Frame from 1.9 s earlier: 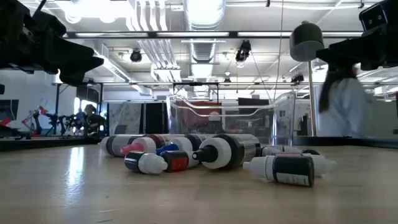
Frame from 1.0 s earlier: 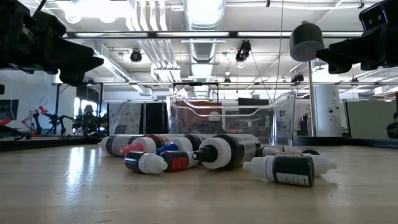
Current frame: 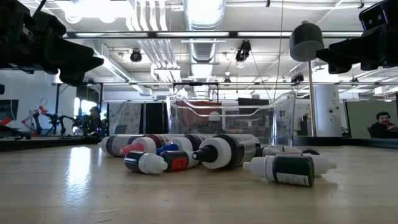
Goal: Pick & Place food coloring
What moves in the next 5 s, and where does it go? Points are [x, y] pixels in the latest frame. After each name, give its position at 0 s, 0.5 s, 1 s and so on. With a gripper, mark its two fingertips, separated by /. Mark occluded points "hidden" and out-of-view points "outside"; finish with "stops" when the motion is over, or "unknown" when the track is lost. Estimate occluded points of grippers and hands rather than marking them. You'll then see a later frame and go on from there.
small dark food coloring bottle: [302, 155] [302, 155] [302, 155] [302, 155] [302, 155] [302, 155] [302, 155] [303, 155] [307, 155] [311, 155] [311, 156]
robot's right gripper: [328, 49]/[316, 54] [328, 48]/[316, 55] [323, 38]/[319, 58] [313, 52]/[316, 69] [330, 36]/[337, 58] [361, 95]/[381, 109] [296, 134]/[333, 143] [295, 152]/[329, 157] [305, 158]/[321, 161] [298, 157]/[326, 160] [291, 124]/[291, 129]

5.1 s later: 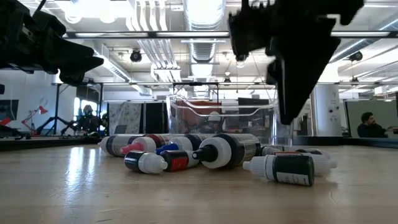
small dark food coloring bottle: [310, 156] [310, 156] [312, 156] [306, 154] [300, 152] [293, 128] [260, 61] [246, 55] hidden hidden hidden
robot's left gripper: [101, 67]/[95, 62] [101, 67]/[95, 62] [101, 67]/[95, 62] [101, 67]/[95, 62] [101, 67]/[95, 62] [101, 67]/[95, 62] [101, 67]/[95, 62] [101, 67]/[95, 62] [101, 67]/[95, 62] [104, 60]/[101, 52] [107, 61]/[106, 49]
robot's right gripper: [294, 115]/[288, 122] [337, 142]/[309, 142] [339, 165]/[311, 161] [322, 166]/[304, 163] [314, 165]/[293, 161] [306, 161]/[297, 160] [261, 56]/[260, 57] [245, 61]/[254, 65] [260, 57]/[264, 65] [338, 76]/[336, 82] [387, 118]/[390, 120]

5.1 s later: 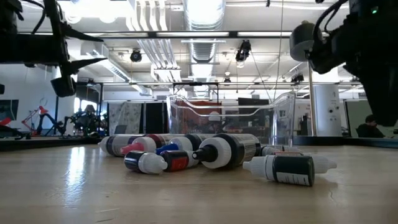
robot's left gripper: [107, 60]/[106, 48] [100, 87]/[103, 79] [107, 118]/[114, 112] [115, 131]/[124, 128] [113, 140]/[122, 138] [122, 138]/[131, 136] [128, 135]/[131, 136] [131, 134]/[124, 135] [135, 143]/[127, 145] [136, 145]/[129, 147] [133, 142]/[125, 145]
robot's right gripper: [384, 126]/[391, 127] [384, 130]/[394, 131] outside outside outside outside outside [354, 112]/[370, 115] [359, 120]/[376, 122] [365, 123]/[375, 124] [364, 126]/[373, 126]

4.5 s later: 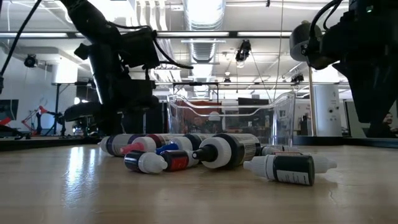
robot's left gripper: [136, 145]/[129, 147] [133, 142]/[125, 145] [130, 149]/[124, 151] [129, 152]/[128, 152] [160, 82]/[160, 82] [209, 79]/[213, 73] [164, 74]/[165, 70] [115, 102]/[104, 99] [116, 127]/[98, 130] [123, 148]/[106, 153] [116, 148]/[109, 149]
robot's right gripper: [365, 123]/[375, 124] [364, 126]/[373, 126] [364, 128]/[376, 128] [355, 127]/[371, 127] [328, 111]/[347, 111] [340, 107]/[358, 106] [331, 118]/[333, 123] [293, 113]/[300, 117] [292, 115]/[306, 121] [312, 122]/[321, 124] [325, 124]/[330, 120]

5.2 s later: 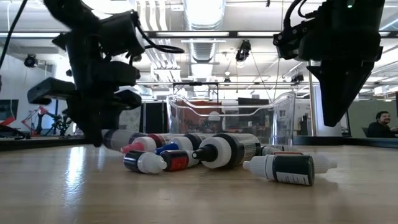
large purple food coloring bottle: [123, 141] [74, 110] [62, 111] [51, 112] [42, 113] hidden hidden hidden hidden hidden hidden
robot's left gripper: [110, 143]/[104, 144] [56, 97]/[51, 96] [19, 112]/[13, 112] [41, 105]/[36, 105] outside outside outside outside outside outside [28, 73]/[36, 69]
robot's right gripper: [328, 126]/[334, 121] [388, 151]/outside outside outside outside [395, 128]/outside [391, 128]/outside [384, 127]/[397, 124] [373, 125]/[385, 122] [373, 125]/[385, 122] [378, 126]/[391, 123]

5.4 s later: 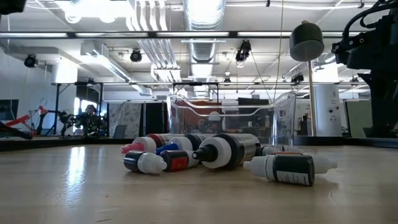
large purple food coloring bottle: hidden hidden hidden hidden hidden hidden hidden hidden hidden [123, 58] [188, 71]
robot's left gripper: outside outside outside outside outside outside outside outside outside [129, 30]/[132, 27] [186, 68]/[188, 67]
robot's right gripper: [378, 126]/[391, 123] [377, 126]/[390, 124] [376, 126]/[389, 124] [375, 126]/[388, 124] [374, 126]/[388, 124] [374, 126]/[389, 124] [372, 127]/[388, 125] [372, 128]/[388, 126] [372, 127]/[388, 126] [371, 119]/[383, 118] [369, 105]/[382, 105]

